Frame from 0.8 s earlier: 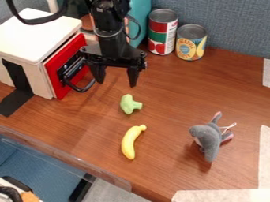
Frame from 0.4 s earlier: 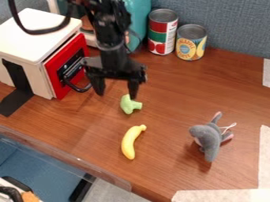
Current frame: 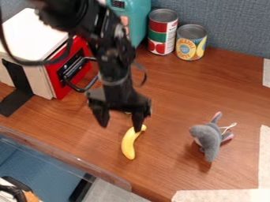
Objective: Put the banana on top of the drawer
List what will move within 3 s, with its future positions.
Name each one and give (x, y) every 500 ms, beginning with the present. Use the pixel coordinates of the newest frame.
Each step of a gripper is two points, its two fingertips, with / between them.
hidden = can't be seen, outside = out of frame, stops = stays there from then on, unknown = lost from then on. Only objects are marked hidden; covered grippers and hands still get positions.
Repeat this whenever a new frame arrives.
yellow toy banana: (130, 140) (125, 132) (119, 124) (98, 81) (61, 31) (41, 33) (30, 34)
black robot gripper: (104, 127)/(138, 132) (104, 126)/(131, 130) (105, 124)/(125, 128) (85, 86)/(102, 89) (48, 37)/(64, 38) (27, 35)/(45, 36) (15, 35)/(33, 35)

